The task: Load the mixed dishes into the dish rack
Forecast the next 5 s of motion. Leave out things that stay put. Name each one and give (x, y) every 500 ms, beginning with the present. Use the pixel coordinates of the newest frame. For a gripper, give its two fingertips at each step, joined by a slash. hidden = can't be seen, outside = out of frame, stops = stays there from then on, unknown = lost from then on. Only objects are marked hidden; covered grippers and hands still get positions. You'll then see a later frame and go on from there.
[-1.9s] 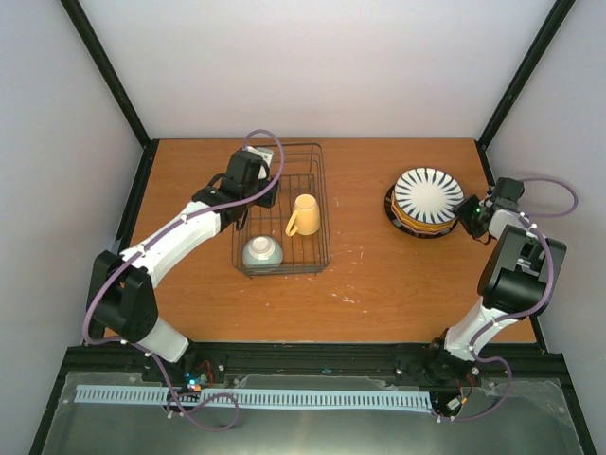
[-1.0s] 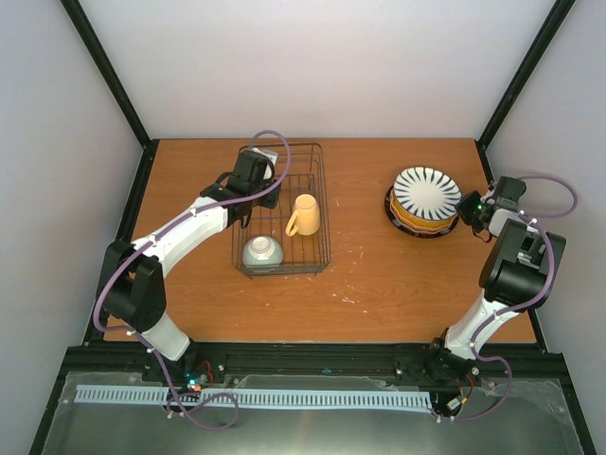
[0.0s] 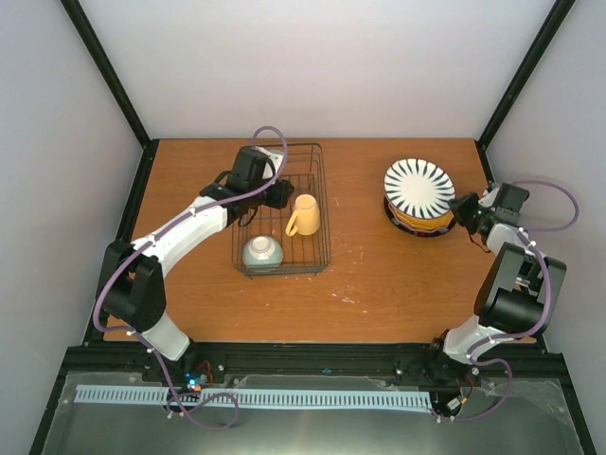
white plate with dark stripes: (419, 189) (408, 185) (392, 186) (375, 187) (346, 177) (268, 145) (248, 177) (251, 181) (254, 185) (256, 190) (258, 186)
robot's left gripper: (278, 186)/(293, 190) (322, 189)/(334, 190) (352, 194)/(361, 194) (352, 188)/(353, 188) (335, 175)/(339, 175) (248, 142)/(253, 142) (239, 172)/(243, 173) (244, 175)/(248, 176) (247, 182)/(252, 183) (250, 186)/(257, 188) (246, 184)/(265, 187)
robot's right gripper: (450, 202)/(451, 203) (441, 198)/(442, 199) (425, 197)/(426, 198) (400, 194)/(401, 195) (398, 185)/(409, 192) (405, 190)/(419, 196) (405, 191)/(418, 197) (405, 191)/(418, 197) (404, 194)/(417, 199) stops

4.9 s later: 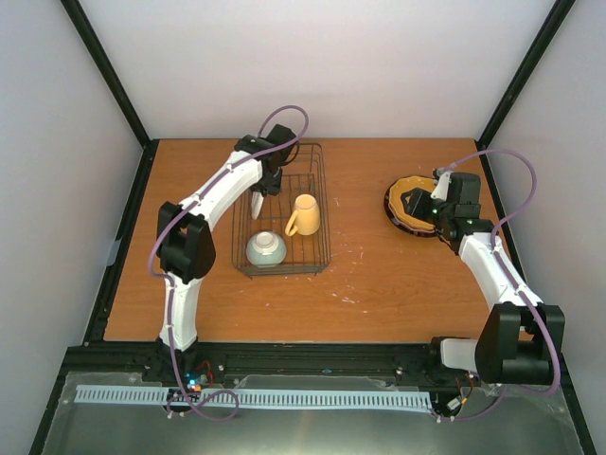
yellow dotted plate: (422, 203) (422, 203) (422, 203) (422, 203) (422, 203) (422, 203) (422, 203) (422, 203) (420, 200) (407, 199) (406, 199)
pink dotted plate: (421, 206) (421, 206) (421, 206) (421, 206) (421, 206) (421, 206) (421, 206) (421, 206) (419, 204) (406, 204) (404, 205)
black-rimmed plate: (421, 207) (421, 207) (421, 207) (421, 207) (421, 207) (421, 207) (421, 207) (421, 207) (420, 207) (410, 208) (409, 208)
robot's left gripper: (246, 184)/(265, 187) (252, 183)/(254, 184) (246, 188)/(261, 190) (243, 188)/(264, 191) (236, 161)/(270, 163) (288, 136)/(319, 142) (301, 151)/(329, 161) (299, 154)/(327, 164) (296, 155)/(324, 166) (294, 153)/(322, 164) (321, 161)/(345, 172)
robot's right gripper: (402, 196)/(416, 201) (403, 195)/(416, 200) (403, 195)/(416, 200) (403, 195)/(416, 200) (408, 192)/(423, 198) (453, 223)/(460, 231) (449, 205)/(455, 214) (445, 212)/(451, 222) (433, 216)/(440, 225) (434, 214)/(435, 215) (433, 213)/(434, 214)

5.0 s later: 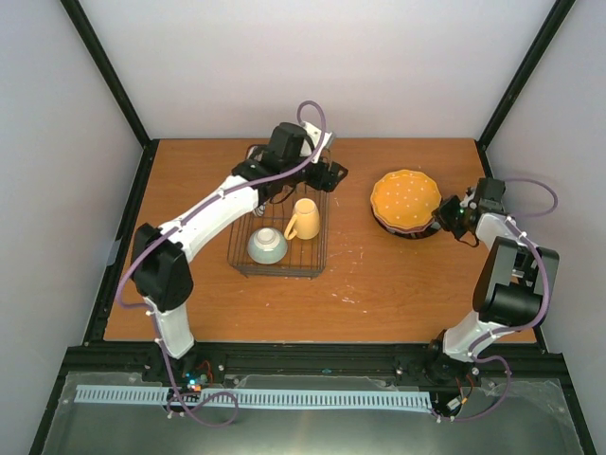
yellow dotted plate: (406, 199) (397, 200) (398, 188) (395, 184) (386, 175) (327, 151) (285, 163) (273, 170) (276, 178) stops
robot's left gripper: (324, 162)/(348, 174) (350, 174)/(369, 183) (355, 177)/(374, 185) (369, 182)/(376, 185) (367, 179)/(372, 180) (299, 142)/(306, 144) (268, 156)/(275, 158) (261, 164)/(268, 166) (263, 171)/(270, 173) (261, 172)/(267, 173) (258, 173)/(264, 173)
robot's right gripper: (433, 213)/(434, 214) (425, 215)/(426, 216) (426, 205)/(426, 206) (423, 201)/(423, 202) (421, 194)/(425, 204) (433, 191)/(441, 202) (432, 197)/(439, 207) (431, 198)/(438, 207) (426, 199)/(434, 208) (421, 201)/(428, 210) (418, 201)/(425, 210)

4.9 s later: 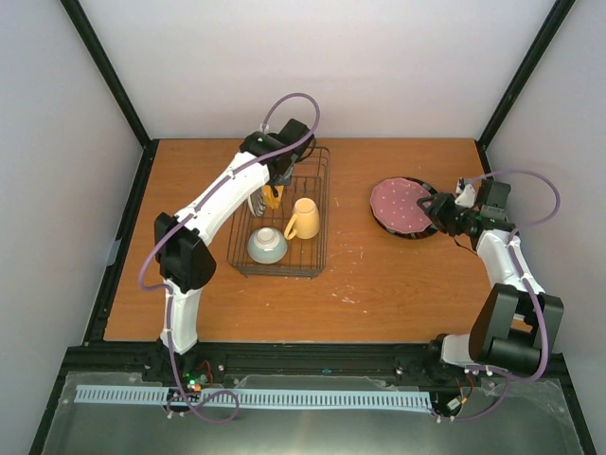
yellow dotted plate: (274, 175) (273, 175) (268, 174) (268, 172) (273, 176) (277, 179) (277, 180) (274, 182) (274, 186) stops
robot's left gripper: (258, 173)/(265, 173) (258, 171)/(264, 172) (251, 166)/(258, 167) (258, 163)/(265, 165) (263, 171)/(269, 173) (265, 173)/(272, 175) (263, 177)/(269, 178) (259, 181)/(265, 181) (260, 184)/(267, 185) (263, 187)/(275, 190) (261, 178)/(283, 182)
robot's right gripper: (418, 201)/(425, 210) (417, 205)/(424, 213) (415, 205)/(420, 212) (416, 204)/(421, 211) (416, 204)/(421, 211) (415, 205)/(420, 212) (407, 204)/(411, 210) (402, 206)/(407, 212) stops

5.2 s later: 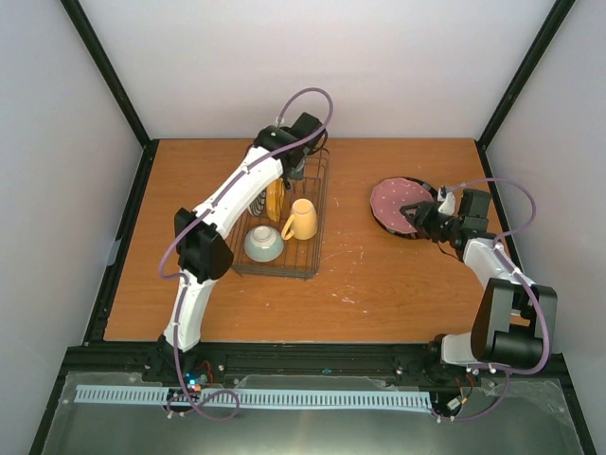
pink dotted plate: (403, 205) (403, 205) (403, 205) (403, 205) (403, 205) (403, 205) (403, 205) (403, 205) (399, 205) (395, 205) (391, 205)
robot's left gripper: (264, 165)/(288, 168) (261, 118)/(298, 120) (276, 124)/(307, 132) (275, 125)/(305, 133) (272, 124)/(302, 132) (269, 123)/(300, 131) (269, 124)/(300, 132) (269, 125)/(299, 133) (268, 125)/(299, 134) (267, 126)/(297, 134) (276, 133)/(305, 141)
robot's right gripper: (401, 209)/(407, 216) (422, 213)/(432, 221) (430, 229)/(441, 238) (430, 216)/(440, 226) (425, 215)/(435, 224) (419, 212)/(429, 220) (424, 206)/(434, 215) (421, 216)/(432, 225) (418, 219)/(429, 227) (418, 220)/(421, 222) (415, 223)/(416, 224)

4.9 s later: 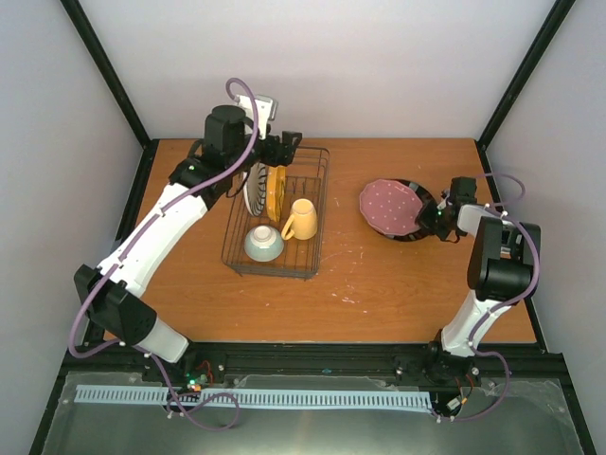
pink dotted plate: (392, 207) (385, 198) (383, 186) (370, 180) (353, 175) (332, 166) (281, 146) (284, 168) (280, 177) (282, 181) (286, 185)
robot's left gripper: (271, 128)/(300, 136) (299, 153)/(322, 160) (319, 173)/(334, 175) (331, 170)/(345, 172) (339, 174)/(342, 174) (318, 165)/(324, 165) (265, 144)/(272, 145) (273, 164)/(280, 166) (271, 169)/(278, 171) (278, 181)/(284, 183) (274, 177)/(295, 186)
robot's right gripper: (416, 222)/(417, 223) (409, 214)/(410, 215) (408, 202)/(409, 203) (397, 194)/(398, 195) (380, 186)/(381, 187) (376, 178)/(386, 185) (380, 184)/(391, 191) (379, 186)/(390, 192) (378, 191)/(389, 197) (378, 196)/(389, 202) (378, 196)/(388, 202)

